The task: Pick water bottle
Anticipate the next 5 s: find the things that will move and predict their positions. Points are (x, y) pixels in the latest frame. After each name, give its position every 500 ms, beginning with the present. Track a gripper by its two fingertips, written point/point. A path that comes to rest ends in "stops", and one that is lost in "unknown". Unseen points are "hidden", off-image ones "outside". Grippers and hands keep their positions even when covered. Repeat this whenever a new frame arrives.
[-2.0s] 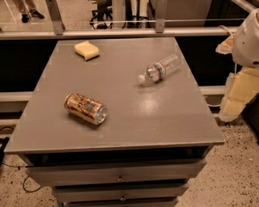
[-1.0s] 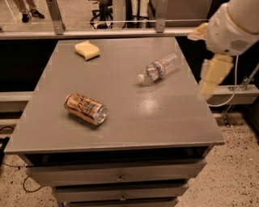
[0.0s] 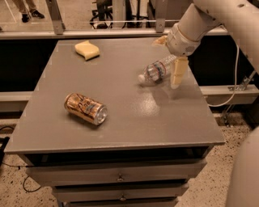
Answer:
clear plastic water bottle: (161, 69) (162, 70) (159, 69) (155, 68) (152, 66) (131, 55) (114, 50) (108, 48) stops
robot gripper: (153, 43)/(174, 87) (152, 47)/(170, 85) (155, 54)/(166, 75) (159, 60)/(163, 67) (161, 65)/(164, 70) (162, 61)/(165, 65) (161, 56)/(164, 61) (152, 49)/(159, 60) (136, 38)/(153, 68) (122, 25)/(144, 72) (118, 22)/(138, 69)

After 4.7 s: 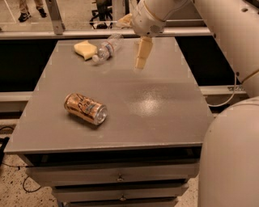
robot gripper: (117, 25)/(138, 71) (118, 21)/(138, 68) (116, 19)/(133, 65) (112, 17)/(125, 61) (108, 15)/(117, 57) (106, 20)/(113, 60) (103, 25)/(108, 63) (101, 27)/(107, 66) (100, 33)/(105, 65) (98, 40)/(103, 62) (97, 46)/(100, 60)

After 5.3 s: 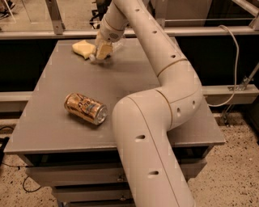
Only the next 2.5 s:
clear plastic water bottle: (108, 48) (110, 46) (114, 40) (117, 35) (120, 35) (122, 35)
robot gripper: (96, 46)/(99, 59) (97, 44)/(100, 57) (101, 39)/(104, 51) (103, 35)/(107, 47) (106, 32)/(109, 47) (108, 31)/(111, 47)

